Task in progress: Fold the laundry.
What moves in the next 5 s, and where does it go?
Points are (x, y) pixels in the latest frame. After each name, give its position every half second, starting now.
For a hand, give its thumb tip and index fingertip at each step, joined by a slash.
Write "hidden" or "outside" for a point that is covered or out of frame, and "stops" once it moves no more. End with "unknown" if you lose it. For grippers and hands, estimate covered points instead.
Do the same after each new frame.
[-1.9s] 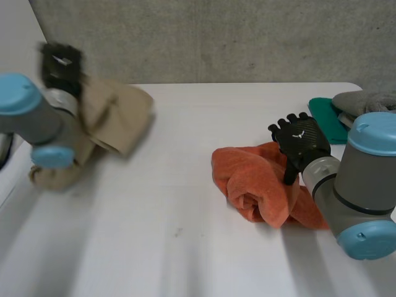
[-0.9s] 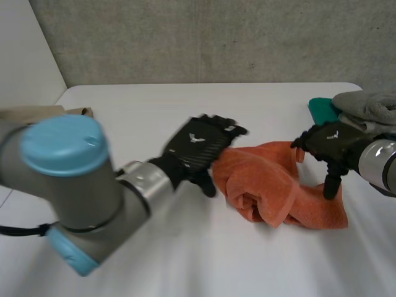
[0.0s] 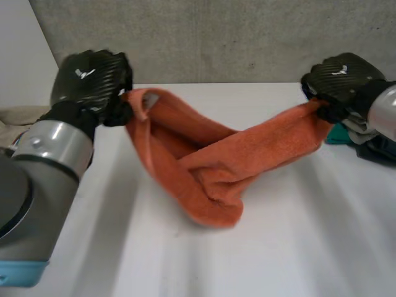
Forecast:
orange towel: (220, 155) (215, 164) (211, 173) (209, 178) (215, 167) (213, 167) (204, 167) (198, 161) (202, 173) (202, 76) (214, 91)
left robot hand: (128, 112)/(128, 92) (129, 131)/(134, 111) (130, 149)/(141, 131) (126, 162)/(141, 146) (106, 154)/(113, 140) (100, 155)/(100, 144) (102, 137)/(101, 127) (100, 118)/(98, 108) (99, 168)/(100, 157) (69, 79)/(70, 71) (84, 96)/(83, 88)
right robot hand: (320, 113)/(310, 99) (305, 146)/(288, 120) (290, 180)/(267, 141) (281, 195)/(255, 150) (299, 137)/(283, 111) (299, 114)/(293, 103) (298, 173)/(281, 143) (270, 196)/(257, 167) (302, 180)/(289, 164) (315, 73)/(306, 65) (306, 98)/(288, 73)

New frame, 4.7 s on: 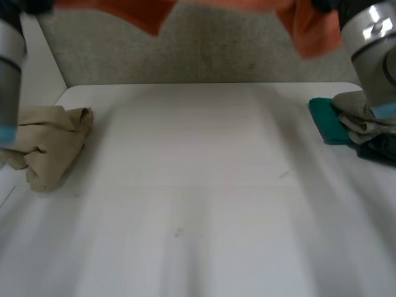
orange towel: (201, 7) (223, 146) (224, 144) (225, 159) (226, 175) (186, 133) (136, 77) (114, 99) (120, 113) (210, 108) (220, 99)
left robot hand: (49, 6)/(49, 0) (108, 157)/(106, 146) (100, 147)/(97, 137) (84, 177)/(83, 167) (68, 207)/(70, 197) (58, 144)/(58, 133) (49, 58)/(48, 45) (65, 67)/(64, 54) outside outside (49, 51)/(54, 43)
right robot hand: (316, 5)/(309, 0) (299, 160)/(274, 122) (326, 190)/(309, 159) (350, 198)/(335, 178) (374, 206)/(361, 198) (356, 136)/(344, 115) (328, 46)/(316, 6) (256, 156)/(243, 110) (218, 145)/(216, 103) (351, 49)/(346, 30) (330, 45)/(322, 25)

